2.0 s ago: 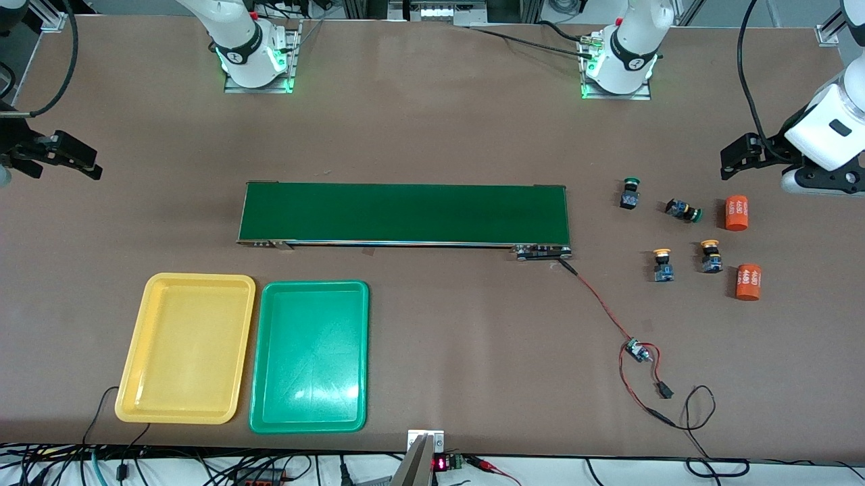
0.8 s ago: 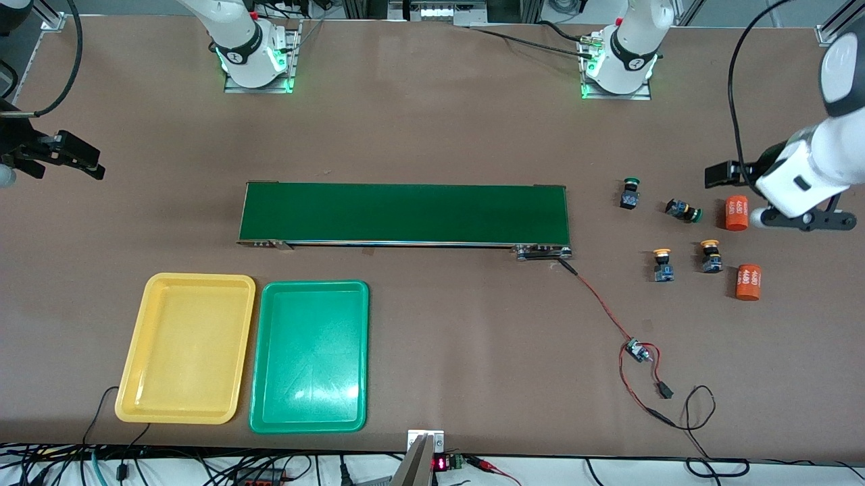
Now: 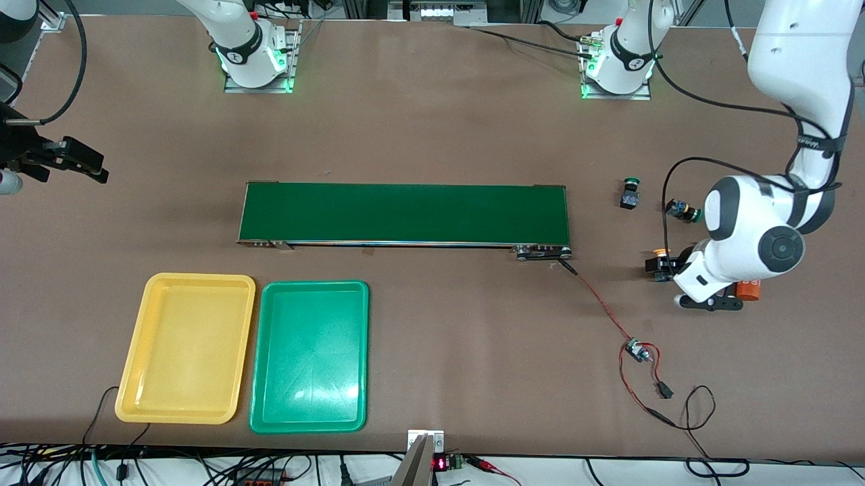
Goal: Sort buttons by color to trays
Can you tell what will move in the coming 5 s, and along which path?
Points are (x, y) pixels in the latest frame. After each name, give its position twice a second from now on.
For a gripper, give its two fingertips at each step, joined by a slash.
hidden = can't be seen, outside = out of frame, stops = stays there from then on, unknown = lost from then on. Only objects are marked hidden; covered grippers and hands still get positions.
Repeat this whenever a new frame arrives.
yellow push button: (662, 265) (662, 265) (657, 263) (630, 250) (549, 217) (531, 215) hidden (518, 215) (512, 215) (503, 215) (496, 215)
robot's left gripper: (650, 269)/(686, 270) (645, 266)/(675, 267) (655, 268)/(667, 269) (622, 251)/(635, 253) (547, 220)/(560, 222) (529, 217)/(542, 218) (520, 217)/(541, 220) (540, 222)/(579, 223) (611, 233)/(651, 234) (678, 249)/(720, 252) (695, 262)/(734, 267)
robot's right gripper: (49, 177)/(103, 179) (47, 179)/(101, 181) (48, 179)/(103, 179) (48, 179)/(103, 179) (47, 179)/(103, 179) (48, 180)/(103, 181) (58, 187)/(112, 188) (68, 191)/(120, 191) stops

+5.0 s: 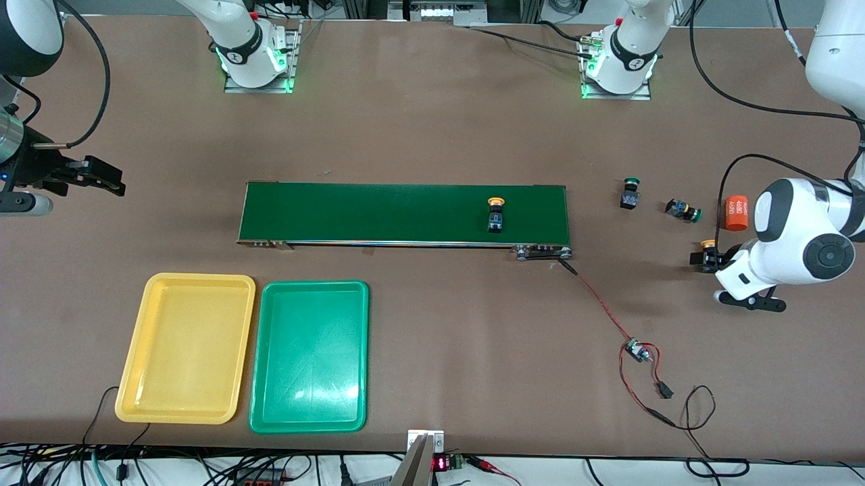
yellow push button: (496, 215) (488, 215) (479, 215) (472, 215) (463, 214) (455, 213) (447, 213) (439, 213) (433, 213) (424, 213) (417, 213)
yellow push button: (711, 257) (710, 256) (704, 254) (676, 245) (599, 230) (547, 215) (534, 211) (522, 207) (516, 207) (508, 207) (501, 207)
robot's left gripper: (695, 261)/(734, 266) (696, 261)/(731, 265) (700, 258)/(713, 259) (668, 250)/(681, 251) (592, 240)/(606, 240) (539, 218)/(553, 219) (521, 210)/(534, 210) (515, 211)/(542, 211) (528, 227)/(568, 225) (568, 236)/(609, 232) (607, 247)/(649, 246)
robot's right gripper: (68, 191)/(120, 191) (68, 191)/(121, 192) (70, 191)/(122, 191) (81, 198)/(130, 198) (97, 205)/(145, 205) (110, 207)/(156, 206) (116, 208)/(161, 207) (135, 214)/(180, 212) (178, 226)/(222, 222) (246, 221)/(289, 221) (309, 221)/(350, 222)

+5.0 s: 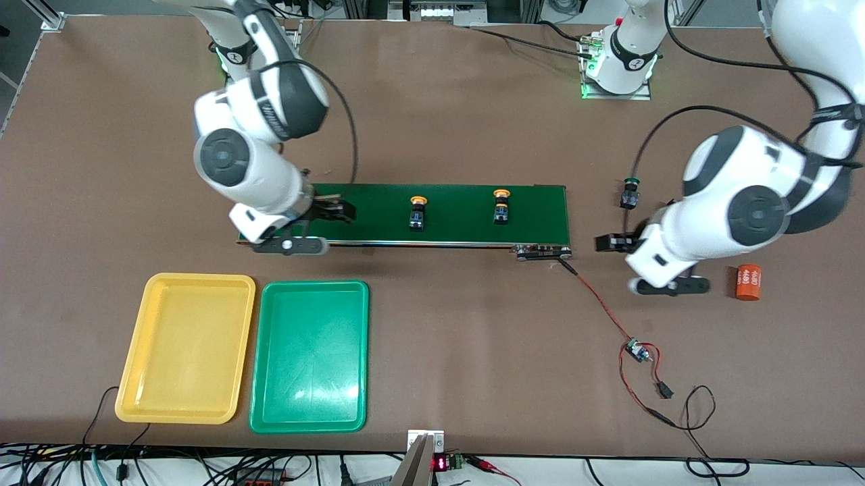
yellow push button: (418, 213) (410, 213) (403, 213) (393, 217) (371, 238) (297, 269) (258, 284) (232, 295) (217, 307) stops
yellow push button: (501, 207) (493, 207) (485, 207) (475, 206) (467, 205) (458, 205) (450, 205) (442, 205) (434, 205) (424, 205) (416, 205)
orange cylinder: (747, 282) (747, 282) (747, 282) (747, 282) (747, 282) (747, 282) (745, 279) (742, 276) (713, 269) (616, 251) (562, 227)
robot's left gripper: (604, 246)/(647, 245) (702, 247)/(743, 250) (759, 229)/(800, 233) (794, 199)/(830, 204) (768, 249)/(807, 259) (750, 288)/(789, 301) (735, 281)/(769, 294) (737, 278)/(755, 285) (702, 259)/(720, 267) (609, 245)/(626, 256) (563, 216)/(571, 234)
robot's right gripper: (307, 220)/(348, 221) (362, 225)/(400, 229) (371, 223)/(407, 228) (380, 226)/(398, 229) (363, 248)/(376, 251) (276, 288)/(290, 292) (236, 295)/(249, 298) (215, 299)/(229, 301) (205, 320)/(218, 322) (193, 328)/(221, 334) (191, 304)/(230, 312)

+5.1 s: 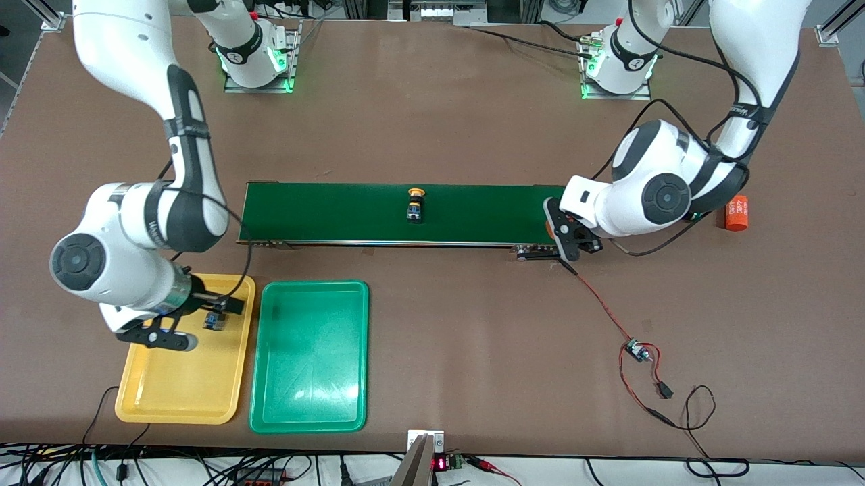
yellow push button: (415, 205) (407, 205) (398, 205) (392, 205) hidden hidden (345, 216) (257, 258) (202, 277) (192, 290) (183, 302)
orange cylinder: (557, 224) (532, 216) (522, 215) (512, 215) (504, 215) (495, 215) (486, 215) (478, 213) (470, 213) (461, 213) (452, 212)
orange cylinder: (737, 212) (737, 212) (737, 212) (737, 212) (737, 212) (737, 212) (737, 212) (737, 212) (729, 215) (675, 216) (621, 218)
robot's left gripper: (561, 215)/(568, 233) (530, 209)/(530, 228) (525, 201)/(524, 230) (568, 207)/(577, 245) (656, 223)/(685, 251) (714, 213)/(748, 225) (696, 214)/(727, 216) (731, 209)/(765, 223) (726, 211)/(751, 221) (729, 221)/(747, 229) (647, 222)/(659, 238)
robot's right gripper: (196, 301)/(236, 309) (292, 270)/(331, 280) (328, 241)/(366, 251) (352, 219)/(389, 229) (360, 215)/(394, 224) (370, 218)/(383, 221) (335, 230)/(348, 235) (238, 274)/(251, 278) (186, 293)/(199, 295) (158, 319)/(172, 320) (160, 324)/(187, 326)

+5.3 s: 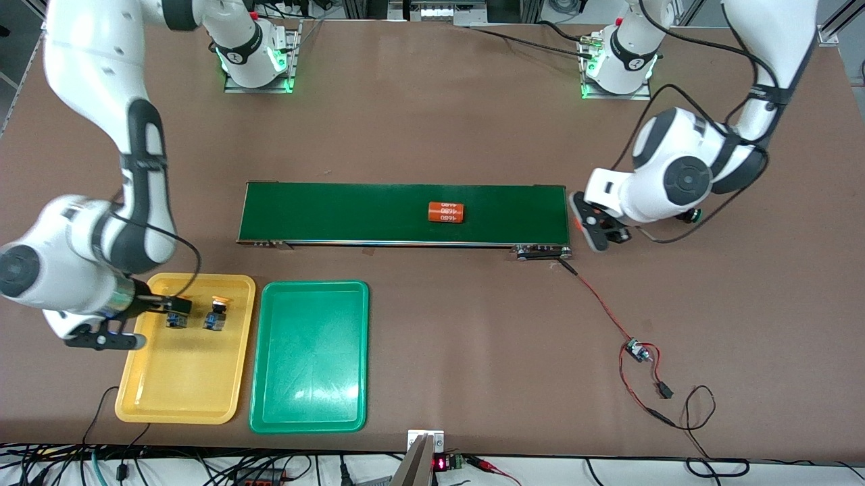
orange cylinder: (446, 212) (437, 211) (428, 211) (419, 211) (411, 211) (402, 211) (394, 211) (385, 211) (376, 210) (368, 210) (359, 209)
orange cylinder: (584, 219) (555, 213) (526, 207) (510, 206) (502, 208) (495, 210) (486, 209) (477, 208) (468, 208) (460, 208) (451, 208)
green push button: hidden hidden hidden hidden (630, 193) (622, 193) (600, 193) (577, 193) (559, 195) (543, 199) (527, 202)
robot's left gripper: (590, 210)/(599, 228) (538, 198)/(543, 217) (546, 194)/(558, 229) (616, 200)/(645, 224) (633, 198)/(666, 209) (619, 194)/(648, 202) (623, 198)/(636, 202) (582, 203)/(597, 208) (535, 195)/(549, 200) (526, 205)/(549, 214) (577, 211)/(611, 217)
robot's right gripper: (147, 307)/(186, 310) (147, 289)/(189, 291) (161, 271)/(205, 272) (148, 269)/(193, 272) (56, 263)/(106, 270) (16, 228)/(65, 233) (21, 191)/(74, 194) (36, 174)/(90, 176) (32, 169)/(87, 171) (35, 169)/(89, 171) (22, 161)/(77, 164)

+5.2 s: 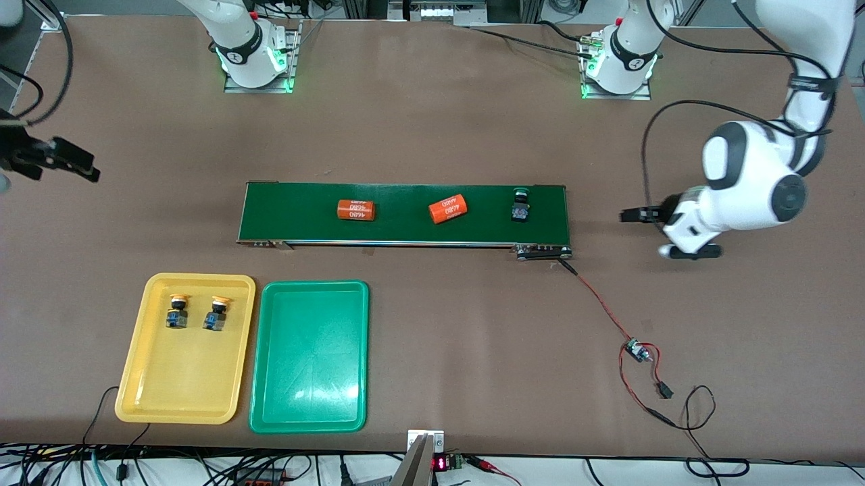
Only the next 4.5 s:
orange cylinder: (355, 209) (347, 209) (338, 209) (329, 209) (320, 209) (312, 209) (303, 209) (294, 209) (285, 209) (277, 208)
orange cylinder: (447, 208) (439, 208) (431, 209) (423, 209) (414, 209) (405, 209) (395, 209) (386, 209) (377, 209) (368, 209)
green push button: (520, 204) (512, 204) (503, 204) (494, 204) (485, 204) (476, 204) (468, 204) (459, 204) (450, 204) (441, 204)
green push button: hidden hidden hidden (683, 211) (684, 209) (675, 208) (628, 207) (586, 207) (549, 207) (512, 207)
robot's left gripper: (620, 218)/(652, 218) (672, 217)/(701, 207) (679, 218)/(705, 203) (684, 218)/(699, 196) (675, 216)/(688, 194) (678, 211)/(683, 203) (647, 213)/(655, 207) (560, 198)/(572, 196) (526, 199)/(538, 201) (516, 200)/(546, 206)

